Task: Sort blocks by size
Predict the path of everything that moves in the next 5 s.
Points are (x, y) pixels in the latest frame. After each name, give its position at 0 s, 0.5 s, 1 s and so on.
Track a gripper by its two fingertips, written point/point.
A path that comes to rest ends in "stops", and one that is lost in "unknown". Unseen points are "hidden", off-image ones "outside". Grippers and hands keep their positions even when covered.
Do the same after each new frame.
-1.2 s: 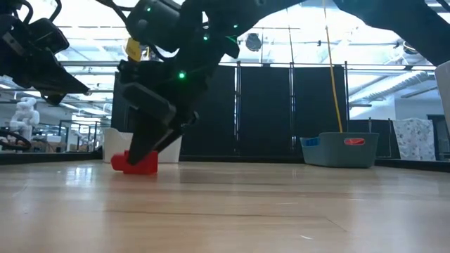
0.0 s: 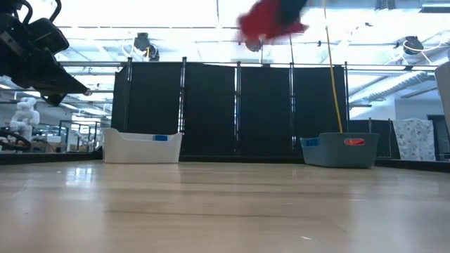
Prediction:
robot's left gripper: (85, 91)/(85, 91) (85, 89)/(85, 89) (86, 89)/(86, 89) (86, 89)/(86, 89) (86, 89)/(86, 89) outside outside outside outside (56, 8)/(56, 8) (76, 38)/(76, 37)
robot's right gripper: (273, 28)/(270, 35) outside outside outside outside outside outside outside outside outside outside

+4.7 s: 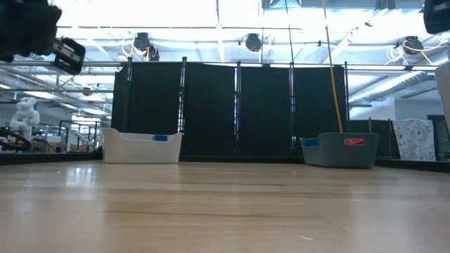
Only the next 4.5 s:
robot's left gripper: (57, 16)/(57, 16) (83, 41)/(83, 41) (98, 42)/(98, 42) (103, 46)/(103, 46) (105, 49)/(105, 49) stops
robot's right gripper: outside outside outside/(433, 9) (399, 39)/(366, 44) (384, 47)/(358, 52) stops

